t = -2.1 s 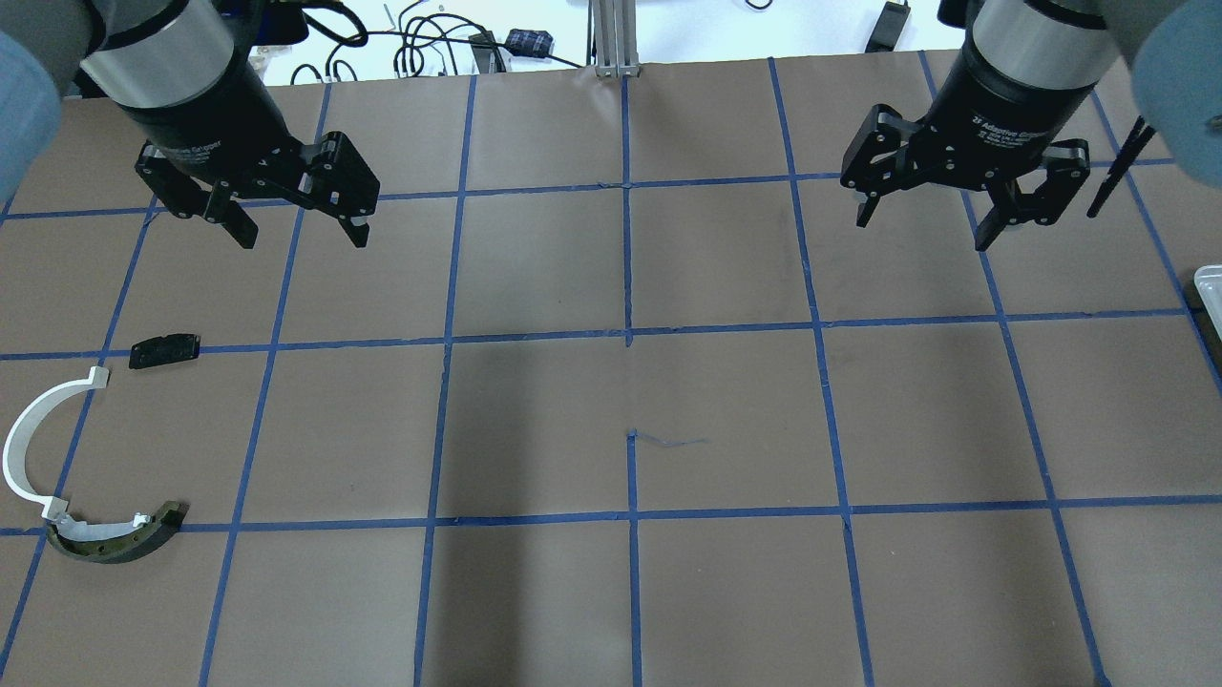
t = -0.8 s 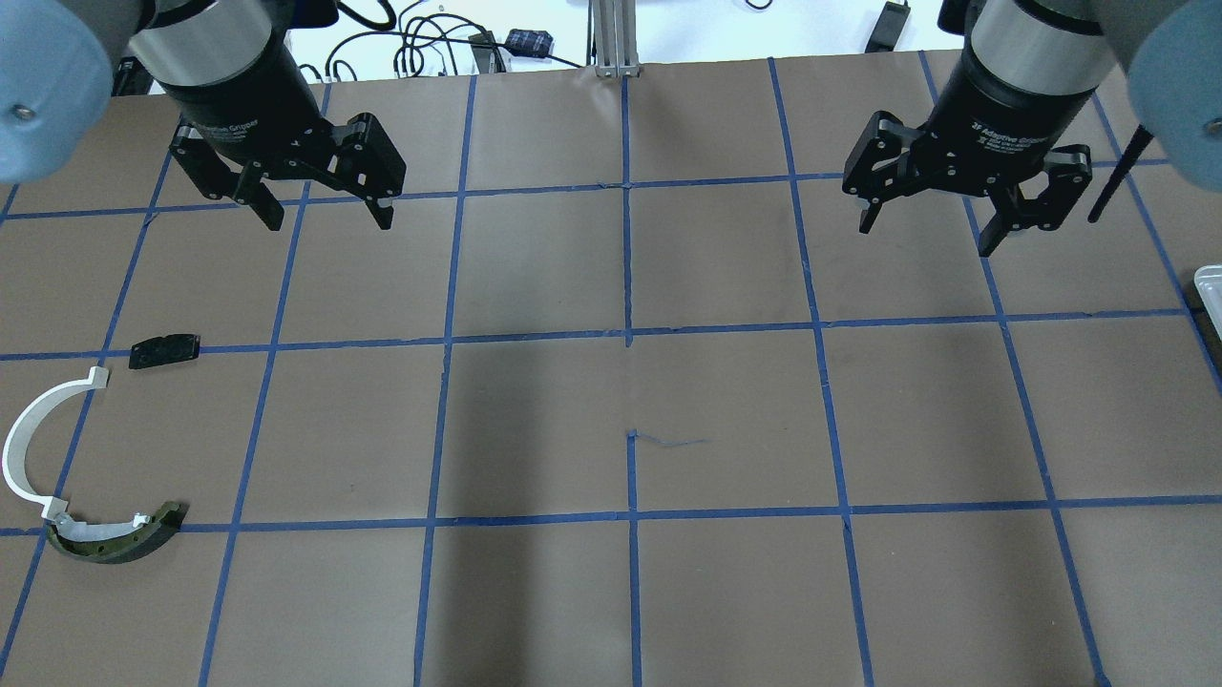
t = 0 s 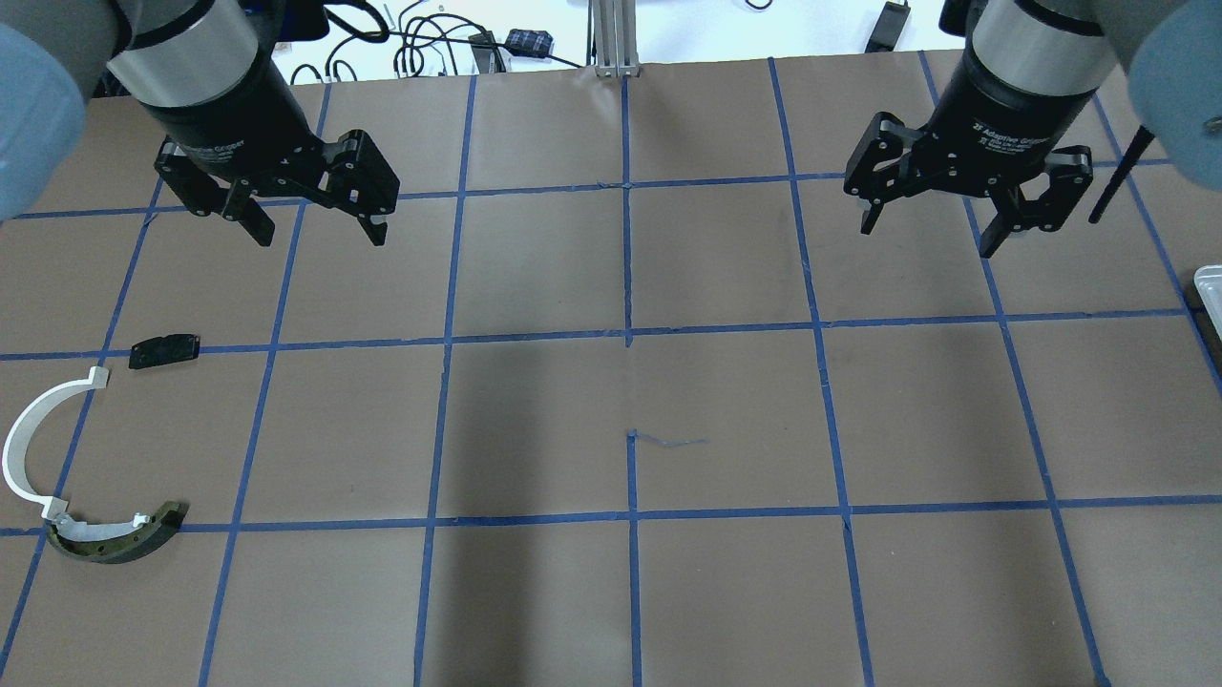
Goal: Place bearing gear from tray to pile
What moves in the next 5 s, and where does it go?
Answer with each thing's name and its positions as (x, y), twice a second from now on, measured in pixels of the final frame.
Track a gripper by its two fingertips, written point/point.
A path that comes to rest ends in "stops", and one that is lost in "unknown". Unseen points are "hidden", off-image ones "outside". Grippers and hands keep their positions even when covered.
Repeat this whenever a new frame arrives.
robot's right gripper: (870, 228)/(980, 250) (926, 218)/(1035, 244) (1139, 230)/outside outside outside outside outside outside outside outside (924, 233)/(935, 236)

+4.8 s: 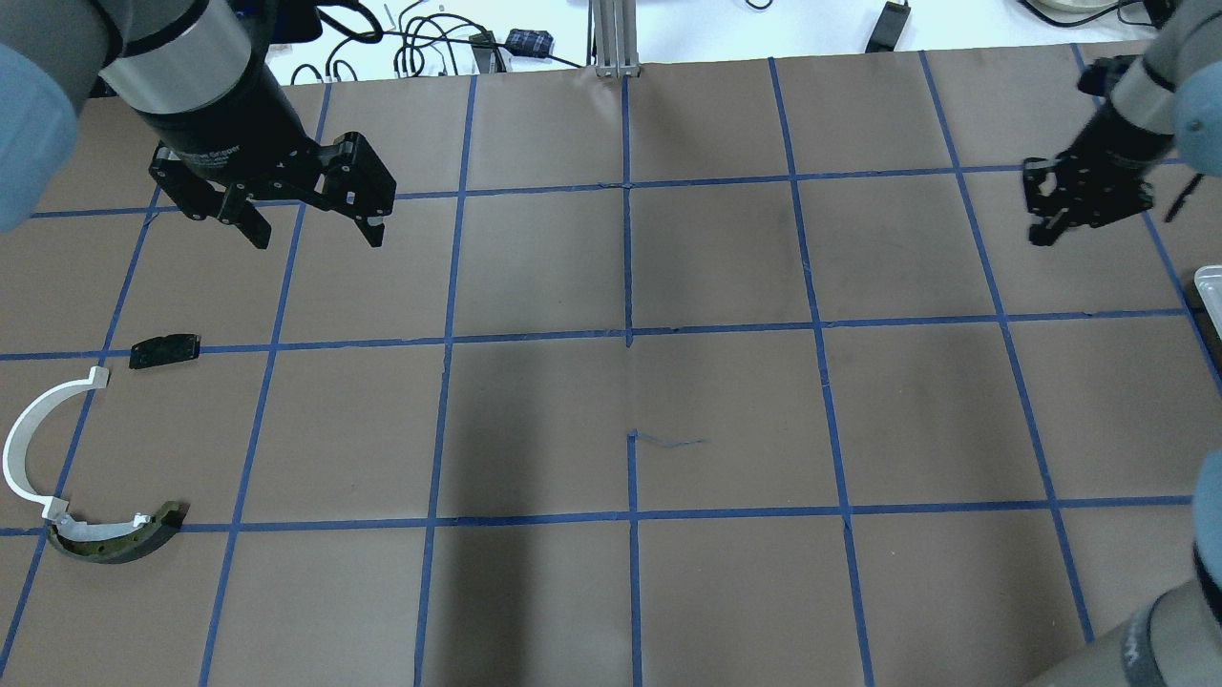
small black bearing gear: (1041, 237) (778, 271) (700, 310) (643, 349) (594, 382) stops
robot's left gripper: (271, 240)/(374, 238) (269, 240)/(373, 237) (268, 239)/(372, 237) (268, 239)/(372, 237) (266, 240)/(370, 238) (335, 268)/(434, 263) (484, 302)/(565, 299) (554, 359)/(627, 356) (554, 365)/(622, 362) (550, 375)/(613, 372) (553, 381)/(613, 378)
robot's right gripper: (1037, 236)/(1049, 239) (777, 264)/(787, 268) (660, 346)/(670, 351) (613, 380)/(623, 384) (598, 347)/(643, 367) (756, 244)/(821, 275) (1033, 228)/(1115, 245) (1212, 260)/outside outside outside outside

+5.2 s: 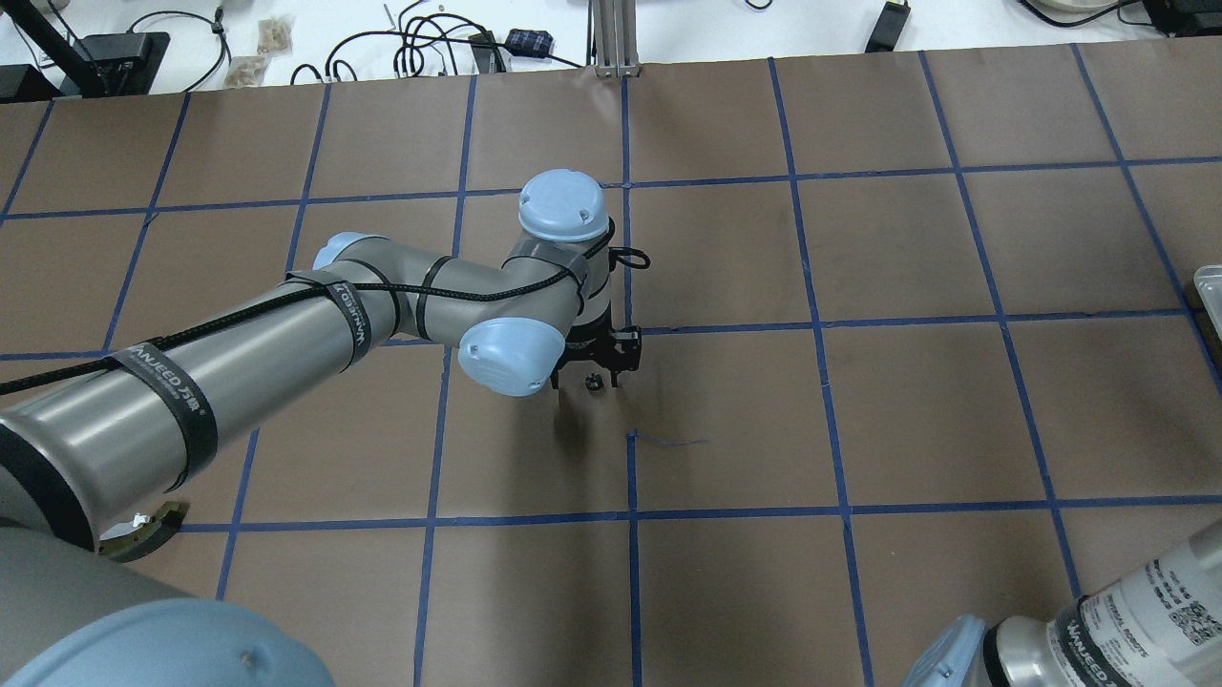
small black bearing gear: (594, 382) (594, 382) (561, 349) (405, 324) (259, 349) (192, 380) (194, 384) (197, 384) (197, 384) (197, 384) hidden
small black bearing gear: hidden hidden hidden (953, 206) (807, 230) (638, 323) (615, 360) (611, 374) stops
robot's left gripper: (555, 381)/(611, 379) (574, 384)/(594, 384) (558, 353)/(576, 353) (408, 314)/(427, 316) (224, 357)/(240, 360) (181, 380)/(196, 382) (172, 384)/(190, 386) (148, 335)/(205, 344) (259, 287)/(328, 292) (438, 298)/(509, 295) (542, 343)/(609, 337)
robot's right gripper: outside outside outside (1063, 203)/(1082, 208) (766, 235)/(784, 241) (632, 318)/(649, 325) (614, 367)/(631, 373) (611, 334)/(651, 351) (693, 233)/(760, 263) (853, 190)/(937, 217) (898, 202)/(992, 225)

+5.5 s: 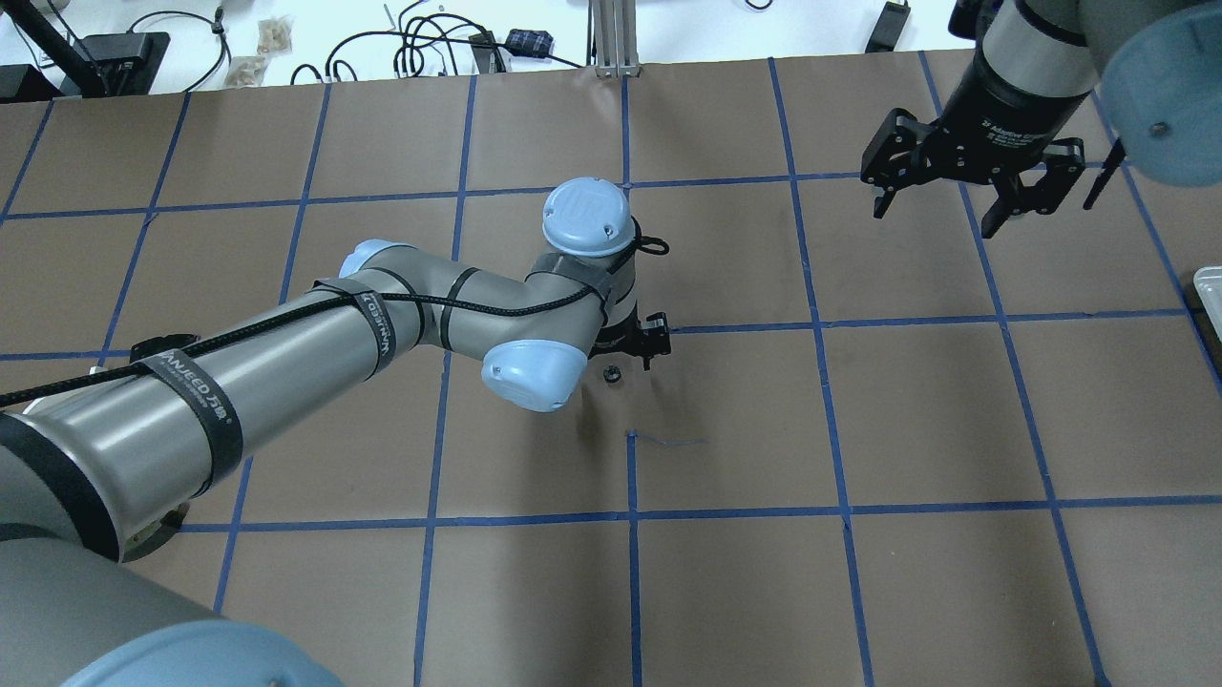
small black bearing gear: (611, 374) (611, 374) (609, 368) (530, 360) (381, 356) (238, 352) (218, 363) (220, 373) (217, 387) stops
robot's left gripper: (577, 370)/(640, 361) (577, 377)/(634, 371) (596, 376)/(618, 373) (569, 340)/(591, 338) (384, 313)/(406, 316) (224, 351)/(244, 357) (203, 362)/(221, 368) (204, 376)/(222, 380) (194, 378)/(226, 383) (199, 324)/(258, 333) (264, 223)/(354, 227)

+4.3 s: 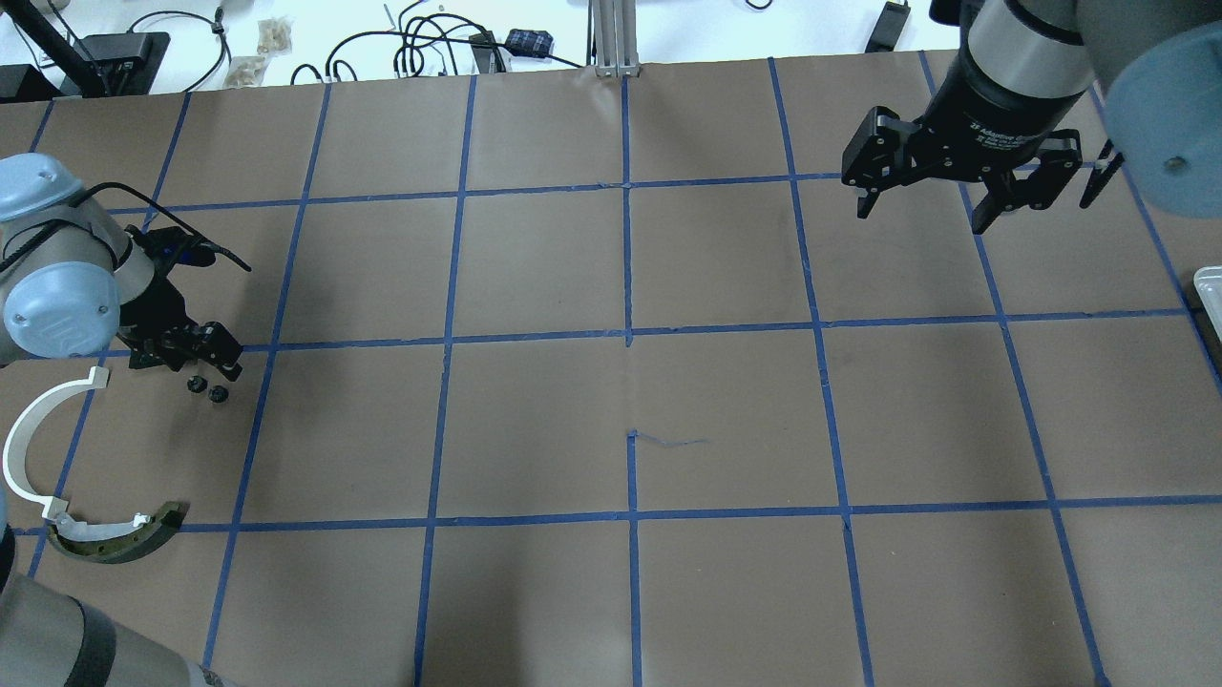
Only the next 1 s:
robot's left gripper: (182, 358)/(236, 367) (232, 267)/(303, 272) (275, 207)/(374, 212)

